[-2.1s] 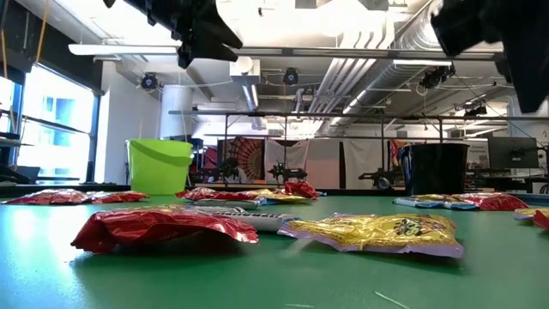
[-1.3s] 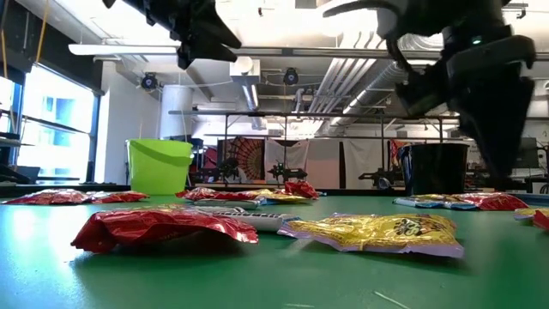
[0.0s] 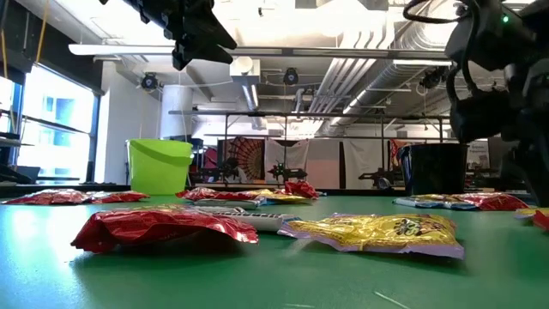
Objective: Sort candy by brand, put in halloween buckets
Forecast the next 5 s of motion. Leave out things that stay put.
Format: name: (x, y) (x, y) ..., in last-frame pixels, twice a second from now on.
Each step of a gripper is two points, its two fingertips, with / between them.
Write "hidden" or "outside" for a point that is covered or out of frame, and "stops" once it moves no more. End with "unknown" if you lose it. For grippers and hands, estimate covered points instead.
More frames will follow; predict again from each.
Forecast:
yellow candy packet with red edge: (540, 216) (533, 217) (534, 219) (532, 219) (529, 218) (486, 214) (433, 210) (401, 207) (401, 206) (396, 199) (379, 161)
robot's left gripper: (232, 60)/(235, 49) (232, 61)/(236, 50) (232, 63)/(236, 51) (232, 68)/(237, 57) (232, 65)/(237, 54) (232, 62)/(236, 51) (239, 91)/(245, 80) (255, 106)/(262, 93) stops
robot's right gripper: outside (535, 191)/(522, 215) outside/(536, 224) outside (525, 228)/(525, 228) (435, 211)/(435, 211) (383, 168)/(383, 168) (403, 144)/(402, 154) (363, 202)/(366, 194) (366, 214)/(370, 211) (331, 179)/(331, 179)

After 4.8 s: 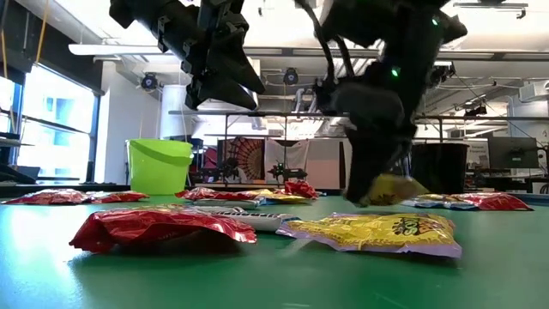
yellow candy packet with red edge: (391, 191) (360, 118) (367, 86) (405, 95) (427, 109) (428, 117) (426, 123) hidden hidden hidden hidden
robot's left gripper: (256, 105)/(262, 93) (256, 105)/(262, 94) (257, 103)/(262, 92) (256, 105)/(263, 97) (254, 111)/(261, 105) (248, 110)/(255, 104) (248, 111)/(255, 104) (248, 111)/(255, 105) (247, 111)/(255, 105) (245, 114)/(253, 109) (237, 120)/(238, 119)
robot's right gripper: (350, 201)/(351, 201) (317, 130)/(317, 130) (329, 80)/(329, 80) (394, 99)/(394, 99) (414, 116)/(414, 116) (409, 124)/(409, 124) (414, 138)/(414, 138) (422, 159)/(422, 159) (422, 170)/(432, 170) (403, 140)/(415, 140) (382, 94)/(382, 95)

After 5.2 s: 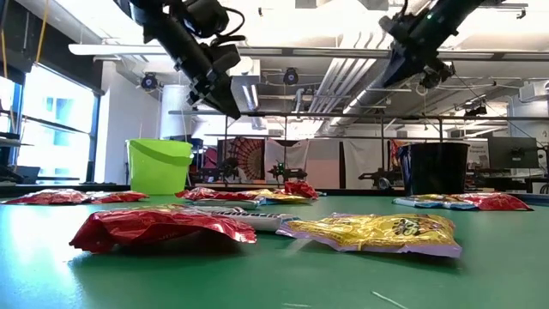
robot's left gripper: (239, 117)/(239, 117) (246, 147)/(248, 146) (248, 170)/(252, 173) (245, 190)/(249, 194) (249, 191)/(249, 192) (250, 168)/(250, 168) (248, 169)/(250, 171) (247, 180)/(248, 181) (244, 179)/(249, 182) (241, 189)/(245, 193) (239, 194)/(241, 196)
robot's right gripper: (381, 85)/(382, 86) (384, 71)/(384, 71) stops

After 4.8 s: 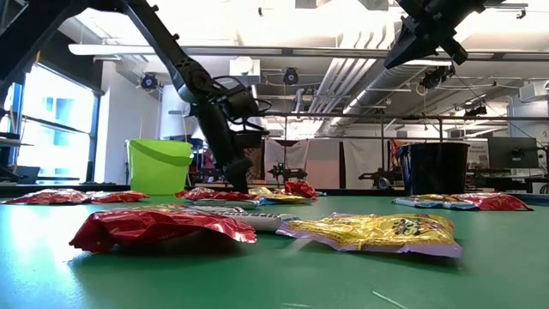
yellow candy packet: (256, 193) (250, 191) (261, 161) (272, 131) (284, 101) (294, 82) (295, 85) (316, 91) (389, 108) (420, 128) (431, 141)
robot's left gripper: (240, 192)/(244, 196) (235, 188)/(236, 188) (245, 149)/(245, 148) (256, 111)/(256, 110) (269, 89)/(269, 88) (278, 70)/(278, 69) (280, 86)/(280, 73) (270, 71)/(274, 61) (268, 75)/(271, 66) stops
robot's right gripper: (385, 67)/(385, 67) (385, 67)/(385, 67) (365, 58)/(367, 61) (308, 82)/(312, 81) (296, 84)/(298, 88) (296, 78)/(296, 81) (296, 78)/(296, 78) (310, 92)/(310, 92) (388, 104)/(388, 104) (419, 126)/(419, 126) (426, 142)/(428, 143)

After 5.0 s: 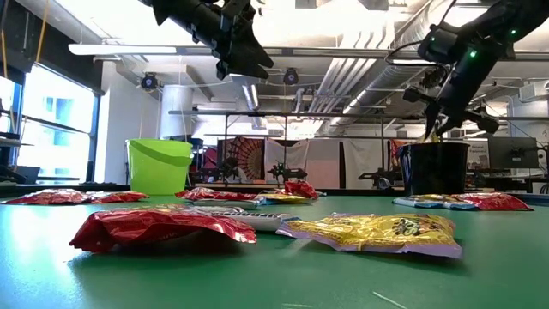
yellow candy packet with purple edge: (437, 198) (437, 198) (437, 198) (437, 198) (437, 198) (437, 198) (439, 197) (423, 184) (391, 145) (413, 115) (433, 124)
robot's left gripper: (268, 75)/(272, 66) (268, 75)/(272, 66) (262, 82)/(266, 73) (264, 85)/(269, 77) (266, 97)/(271, 87) stops
robot's right gripper: (426, 142)/(428, 143) (423, 138)/(433, 142) (409, 102)/(409, 102) (424, 105)/(424, 106) (440, 158)/(459, 161) (425, 194)/(446, 193) (435, 205)/(442, 204) (411, 180)/(411, 180) (378, 123)/(378, 123) (411, 94)/(411, 94) (432, 107)/(432, 107)

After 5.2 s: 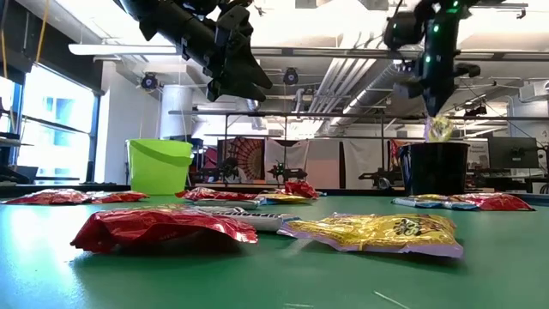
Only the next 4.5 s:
yellow candy packet with purple edge: (438, 130) hidden hidden hidden hidden (411, 122) (419, 142) hidden hidden hidden
robot's left gripper: (265, 98)/(270, 87) (265, 98)/(270, 88) (264, 99)/(270, 88) (261, 103)/(266, 93) (261, 103)/(266, 92) (263, 83)/(265, 69) (262, 80)/(265, 70) (260, 72)/(261, 60) stops
robot's right gripper: (433, 118)/(433, 118) (425, 148)/(425, 148) (413, 148)/(423, 147) (423, 161)/(424, 161) (413, 158)/(413, 158) (410, 110)/(410, 110) (417, 135)/(417, 135) (423, 152)/(426, 152) (413, 151)/(414, 151) (420, 165)/(420, 165)

